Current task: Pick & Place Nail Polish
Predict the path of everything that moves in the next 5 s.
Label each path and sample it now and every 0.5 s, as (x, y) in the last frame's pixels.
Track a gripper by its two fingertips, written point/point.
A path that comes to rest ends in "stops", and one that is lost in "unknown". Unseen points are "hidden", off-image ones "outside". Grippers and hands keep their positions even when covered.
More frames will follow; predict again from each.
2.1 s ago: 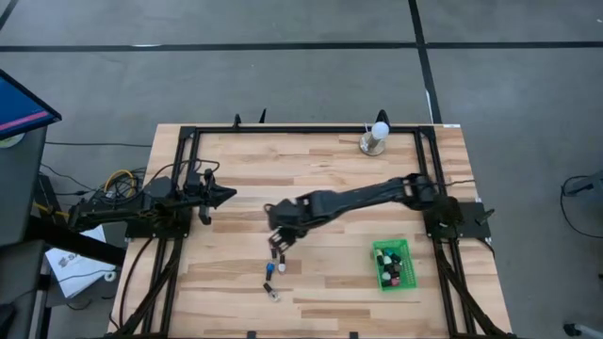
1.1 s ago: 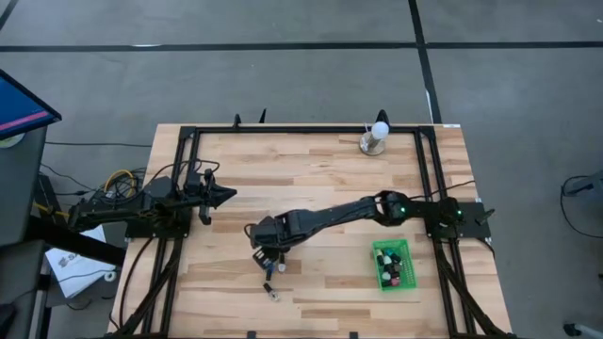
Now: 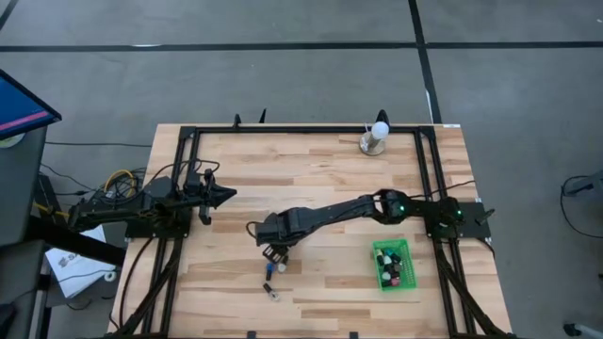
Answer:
robot's right gripper: (281, 244)/(288, 236) (285, 244)/(289, 234) (288, 241)/(288, 239) (285, 239)/(285, 239) (268, 250)/(272, 237) (276, 250)/(278, 239) (280, 247)/(282, 242) (287, 245)/(289, 240) (309, 254)/(310, 248) (360, 263)/(363, 257) (399, 284)/(403, 280)

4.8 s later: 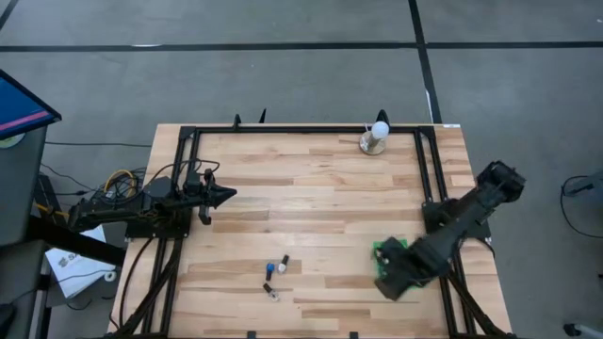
robot's right gripper: (395, 275)/(400, 271) (397, 283)/(401, 278) (400, 282)/(404, 276) (400, 284)/(405, 275) (375, 273)/(382, 262) (313, 252)/(314, 239) (288, 260)/(281, 247) (288, 263)/(280, 252) (287, 258)/(285, 254) (282, 256)/(284, 248) (272, 264)/(278, 251)

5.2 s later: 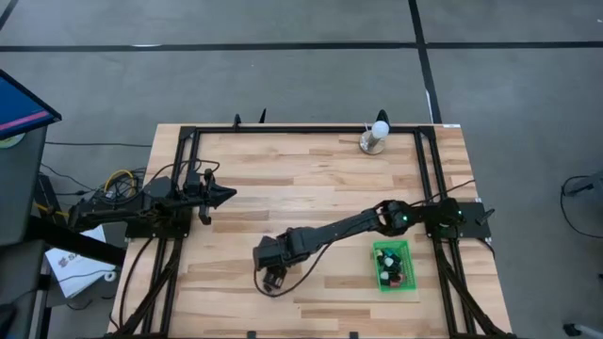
robot's right gripper: (274, 266)/(279, 255) (286, 265)/(290, 256) (294, 263)/(295, 260) (296, 259)/(297, 256) (323, 256)/(324, 253) (375, 259)/(377, 257) (387, 270)/(389, 269) (381, 274)/(386, 272) (366, 268)/(374, 264) (303, 255)/(305, 246) (263, 263)/(259, 248)

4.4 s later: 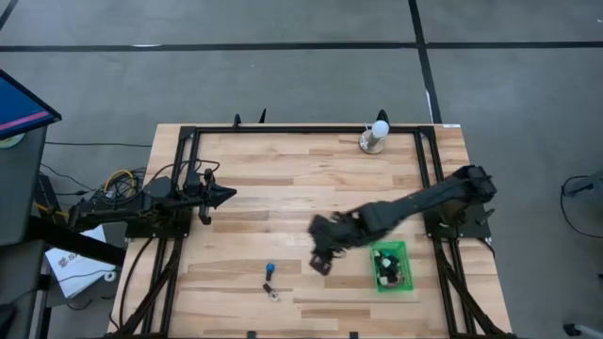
robot's right gripper: (315, 255)/(319, 247) (267, 260)/(265, 244) (259, 269)/(254, 255) (272, 273)/(265, 260) (274, 273)/(266, 261) (272, 274)/(263, 263) (275, 273)/(268, 264) (274, 268)/(270, 262) (283, 256)/(282, 250) (305, 251)/(304, 245) (325, 256)/(324, 249)

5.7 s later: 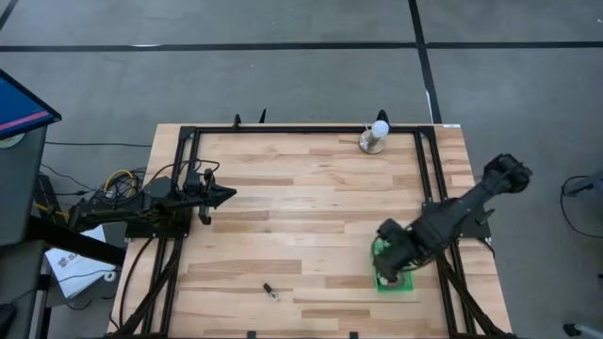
robot's right gripper: (391, 256)/(396, 252) (395, 264)/(399, 259) (387, 259)/(391, 250) (383, 259)/(390, 247) (328, 255)/(333, 243) (281, 269)/(284, 256) (257, 287)/(262, 277) (258, 301)/(259, 290) (260, 300)/(259, 292) (258, 294)/(258, 292) (266, 294)/(266, 294)

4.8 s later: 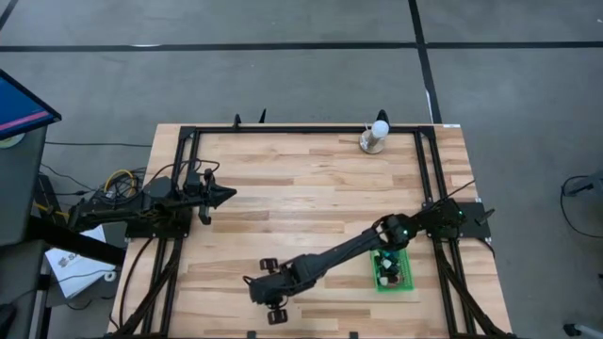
robot's right gripper: (260, 296)/(260, 296) (280, 288)/(280, 288) (289, 283)/(289, 283) (300, 304)/(304, 295) (299, 311)/(306, 297) (306, 314)/(311, 302) (309, 304)/(310, 301) (309, 299)/(310, 296) (335, 289)/(336, 286) (374, 277)/(376, 274) (394, 271)/(396, 270)

